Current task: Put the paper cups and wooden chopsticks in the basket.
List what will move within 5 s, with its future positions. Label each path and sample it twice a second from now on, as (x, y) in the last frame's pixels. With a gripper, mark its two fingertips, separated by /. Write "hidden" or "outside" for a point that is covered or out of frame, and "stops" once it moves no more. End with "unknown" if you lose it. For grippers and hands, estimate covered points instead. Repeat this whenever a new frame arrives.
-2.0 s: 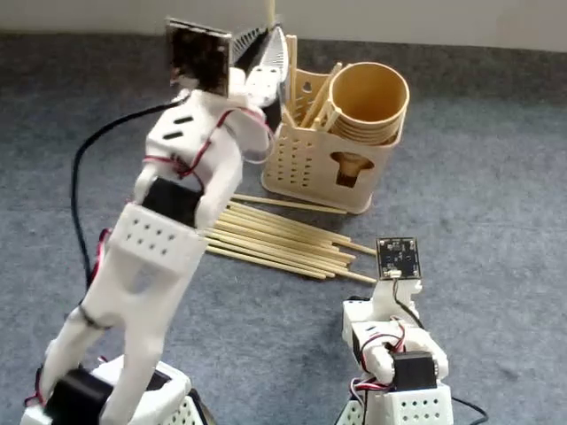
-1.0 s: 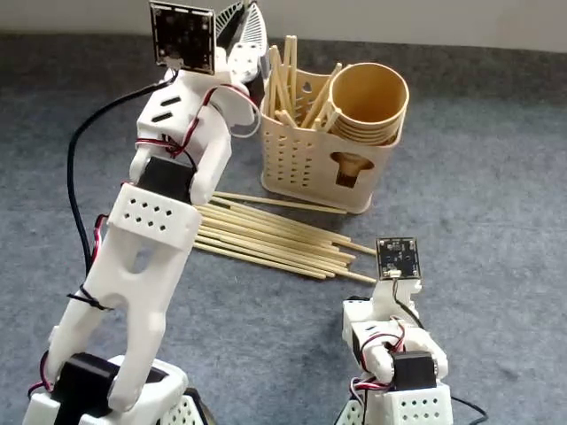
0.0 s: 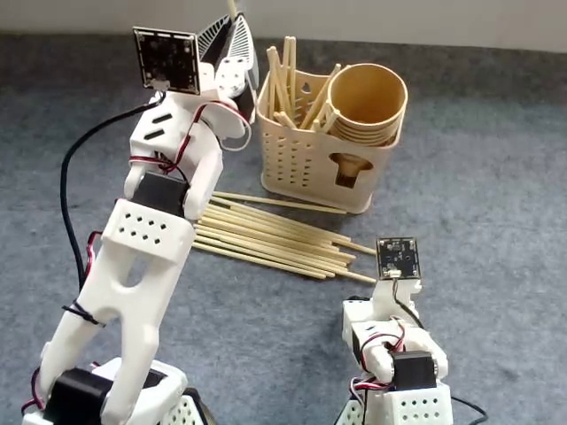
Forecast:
wooden chopstick: (244, 43) (251, 52) (259, 81) (267, 109) (273, 132) stops
wooden chopstick: (249, 259) (249, 259) (249, 259) (249, 259) (249, 259) (249, 259) (248, 259) (247, 259) (241, 264) (237, 267) (237, 267)
left gripper: (230, 14)/(241, 14) (237, 26)/(247, 24) (242, 54)/(253, 55) (246, 83)/(260, 87) (249, 122)/(264, 129) (248, 199)/(257, 216) (249, 224)/(255, 243) (251, 237)/(253, 257) (247, 248)/(247, 267) (240, 250)/(239, 268) (245, 258)/(246, 276)

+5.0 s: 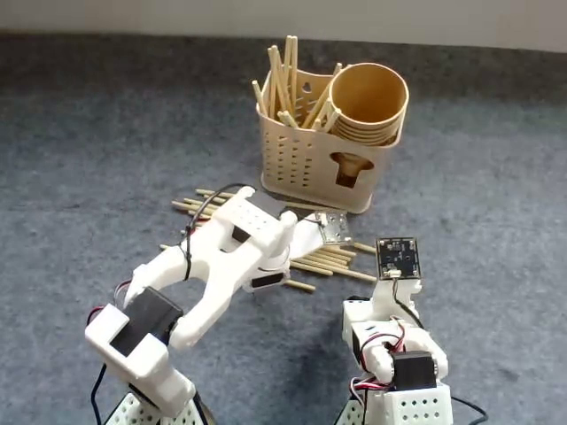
wooden chopstick: (237, 267) (239, 267) (237, 271) (235, 276) (233, 280) (231, 283) (224, 277) (229, 214) (230, 133) (246, 60) (273, 34)
left gripper: (245, 258)/(246, 276) (250, 259)/(250, 275) (248, 265)/(248, 278) (247, 271)/(247, 280) (245, 275)/(245, 282) (242, 278)/(243, 285) (233, 269)/(236, 275) (231, 204)/(237, 208) (227, 119)/(238, 122) (238, 41)/(251, 43) (268, 13)/(281, 14)
right gripper: (373, 307)/(382, 307) (373, 307)/(382, 307) (373, 307)/(382, 307) (373, 307)/(382, 307) (374, 307)/(383, 307) (373, 307)/(382, 307) (371, 307)/(380, 307) (371, 307)/(380, 307) (388, 307)/(397, 308) stops

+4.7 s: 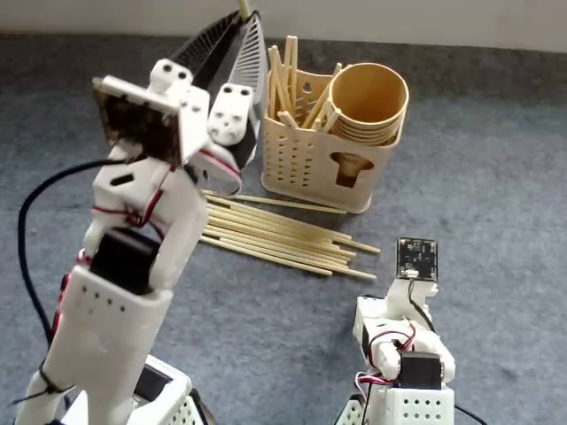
wooden chopstick: (252, 31) (283, 74) (298, 135) stops
left gripper: (242, 11)/(256, 12) (273, 17)/(288, 19) (280, 27)/(297, 31) (273, 59)/(289, 64) (258, 124)/(272, 132) (244, 188)/(256, 200) (239, 237)/(248, 252) (246, 263)/(251, 281) (265, 244)/(268, 263) (274, 236)/(276, 253) (276, 238)/(277, 251)

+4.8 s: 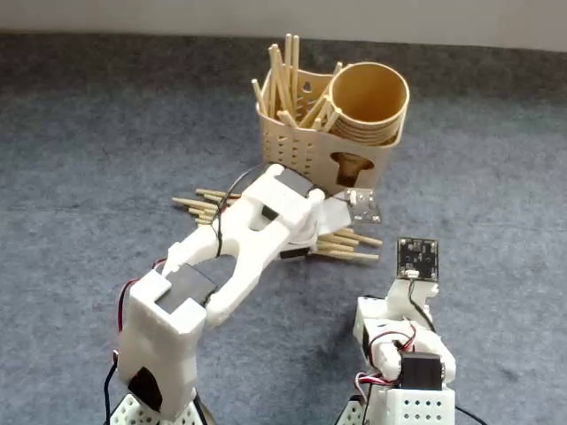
wooden chopstick: (297, 249) (292, 241) (286, 233) (286, 201) (284, 150) (279, 70) (289, 18) (285, 6) (291, 85) (293, 114) (293, 116)
wooden chopstick: (259, 245) (255, 246) (251, 247) (254, 222) (260, 184) (269, 112) (284, 57) (282, 42) (277, 108) (276, 128) (276, 128)
left gripper: (278, 239)/(278, 252) (273, 237)/(275, 248) (268, 236)/(271, 244) (268, 208)/(273, 216) (267, 166)/(276, 172) (267, 89)/(281, 93) (280, 32)/(295, 35) (277, 15)/(291, 17) (277, 46)/(294, 50) (268, 87)/(285, 90) (200, 120)/(218, 122)

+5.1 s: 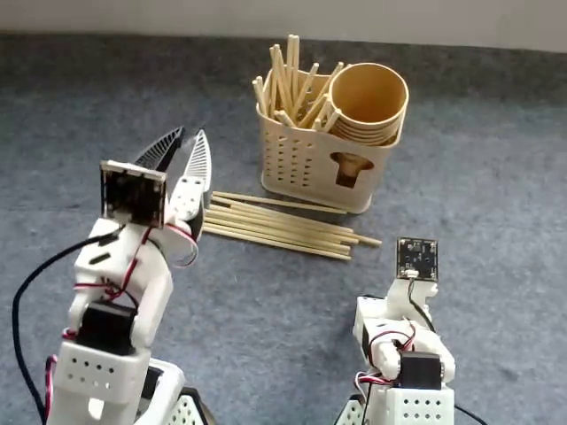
left gripper: (183, 127)/(202, 128) (149, 165)/(167, 164) (139, 188)/(155, 187) (136, 225)/(153, 225) (134, 263)/(150, 263) (131, 301)/(148, 301) stops
right gripper: (388, 307)/(397, 308) (388, 307)/(397, 308) (388, 307)/(397, 308) (388, 307)/(397, 308) (388, 307)/(397, 308) (388, 307)/(397, 308) (388, 307)/(397, 308) (391, 305)/(400, 306) (383, 274)/(392, 271) (373, 256)/(384, 251) (305, 243)/(314, 234)

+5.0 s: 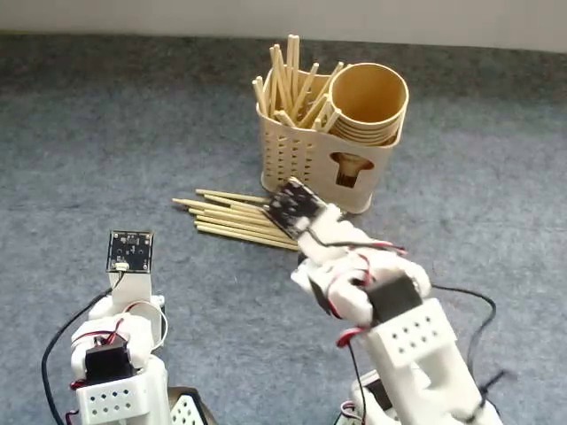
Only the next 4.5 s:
wooden chopstick: (274, 243) (274, 243) (274, 243) (274, 243) (272, 248) (272, 251) (271, 253) (269, 258) (268, 263) (268, 265)
wooden chopstick: (272, 237) (272, 237) (272, 237) (272, 237) (271, 244) (271, 246) (270, 248) (267, 253) (268, 258) (268, 259)
right gripper: (305, 243)/(314, 234) (289, 237)/(298, 227) (274, 231)/(282, 220) (259, 225)/(267, 213) (259, 234)/(268, 217) (260, 239)/(269, 218) (259, 242)/(269, 221) (254, 248)/(265, 226) (256, 248)/(266, 225) (250, 260)/(260, 240)

